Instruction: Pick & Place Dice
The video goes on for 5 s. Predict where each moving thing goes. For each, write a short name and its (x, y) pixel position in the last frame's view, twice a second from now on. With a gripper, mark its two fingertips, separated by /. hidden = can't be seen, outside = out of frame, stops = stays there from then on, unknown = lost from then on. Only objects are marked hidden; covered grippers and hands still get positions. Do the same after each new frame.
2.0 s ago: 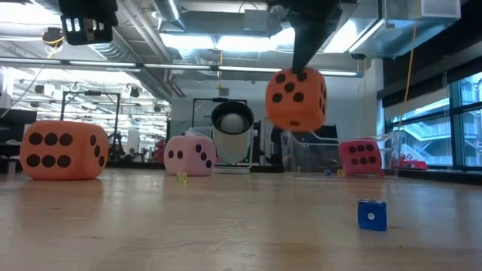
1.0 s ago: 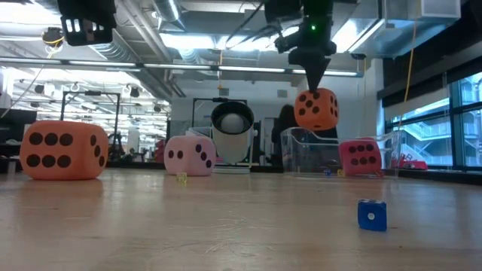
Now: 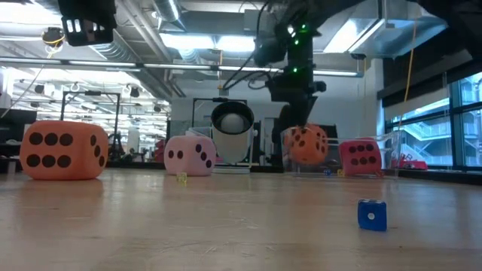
large orange foam die: (307, 145) (309, 152) (309, 154) (307, 156) stops
large light pink foam die: (190, 156) (190, 156) (190, 156) (190, 156) (190, 156) (190, 156) (190, 156) (190, 156) (190, 156) (194, 155) (205, 152)
robot's left gripper: (108, 21)/(107, 10) (108, 21)/(107, 10) (108, 21)/(107, 10) (109, 22)/(108, 10) (109, 21)/(108, 10) (104, 39)/(106, 32) (97, 49)/(99, 44) stops
robot's right gripper: (302, 125)/(302, 125) (300, 132)/(300, 132) (299, 134)/(299, 133) (297, 136)/(308, 132) (293, 115)/(301, 111) (270, 83)/(273, 84) (225, 88)/(219, 82) (196, 121)/(191, 109) (204, 140)/(199, 128) (205, 141)/(204, 137) (210, 139)/(210, 139)

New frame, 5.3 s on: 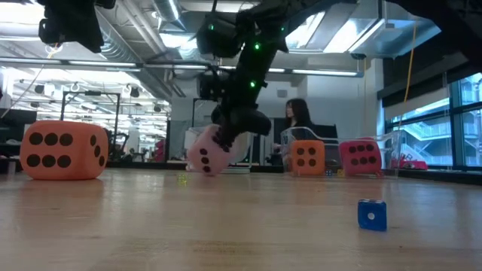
large light pink foam die: (212, 151) (229, 153) (240, 157) (240, 157) (240, 157) (240, 157) (240, 156) (240, 157) (245, 154) (260, 133) (287, 105)
robot's right gripper: (222, 144)/(222, 144) (227, 123)/(227, 123) (227, 99)/(227, 99) (236, 107)/(234, 101) (249, 135)/(244, 121) (242, 152)/(237, 137) (242, 160)/(240, 150) (240, 159)/(240, 153) (241, 155)/(241, 149) (250, 116)/(251, 116) (285, 80)/(285, 80)

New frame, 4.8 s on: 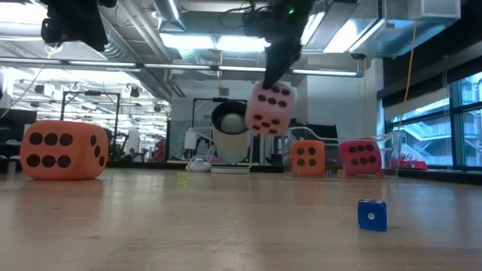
large light pink foam die: (270, 108) (314, 101) (336, 124) (340, 128) stops
robot's left gripper: (102, 48)/(104, 43) (102, 48)/(104, 43) (97, 48)/(100, 42) (97, 47)/(98, 42) (94, 46)/(94, 40) (92, 45)/(92, 40) (118, 44)/(118, 38) (122, 48)/(122, 40) (116, 54)/(115, 45) (114, 53)/(113, 44) (112, 53)/(112, 43)
robot's right gripper: (266, 88)/(267, 88) (308, 81)/(308, 81) (325, 88)/(325, 88) (326, 89)/(326, 89) (326, 89)/(326, 89) (321, 86)/(321, 86) (301, 67)/(302, 71) (297, 21)/(298, 45) (345, 12)/(339, 55) (373, 117)/(367, 144) (374, 155)/(373, 168)

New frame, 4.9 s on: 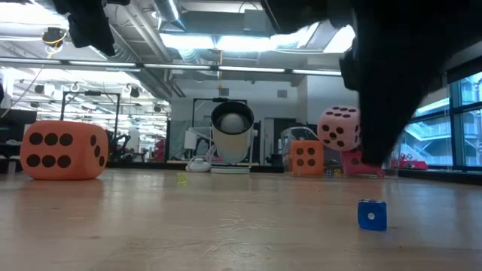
robot's right gripper: (362, 139)/(365, 155) (357, 175)/(361, 180) (365, 206)/(366, 202) (363, 232)/(365, 224) (375, 232)/(375, 229) (346, 157)/(346, 159) (314, 80)/(316, 82) (338, 53)/(340, 54) (362, 77)/(365, 78) (370, 115)/(373, 116) (377, 135)/(380, 135)

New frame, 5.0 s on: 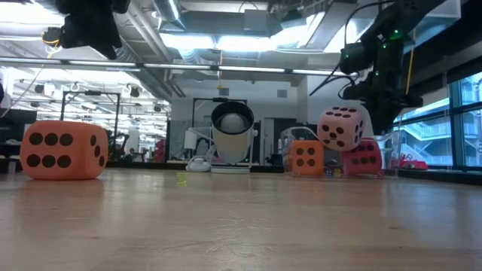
robot's right gripper: (377, 135)/(380, 135) (376, 141)/(379, 141) (374, 141)/(379, 141) (371, 140)/(387, 142) (377, 140)/(391, 142) (363, 134)/(376, 138) (376, 137)/(386, 139) (375, 137)/(388, 139) (379, 138)/(395, 140) (375, 138)/(390, 140) (376, 136)/(387, 138)

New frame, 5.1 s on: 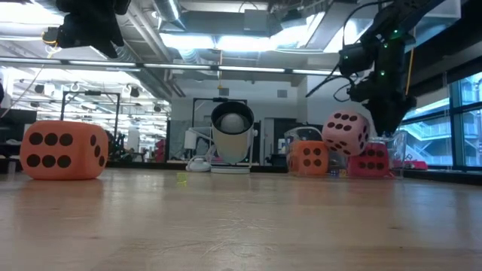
small blue die: (387, 135) (373, 153) (358, 170) (355, 174) stops
robot's left gripper: (115, 55)/(121, 45) (115, 55)/(121, 45) (115, 55)/(121, 45) (112, 66)/(115, 56) (131, 52)/(129, 47) (171, 106)/(170, 103) (177, 151)/(174, 148) (192, 150)/(191, 148) (181, 169)/(181, 168) (180, 175)/(179, 176) (176, 184)/(176, 185)
robot's right gripper: (379, 137)/(388, 137) (388, 136)/(397, 138) (373, 117)/(384, 119) (357, 57)/(368, 64) (355, 53)/(366, 61) (361, 33)/(372, 43) (366, 25)/(376, 35) stops

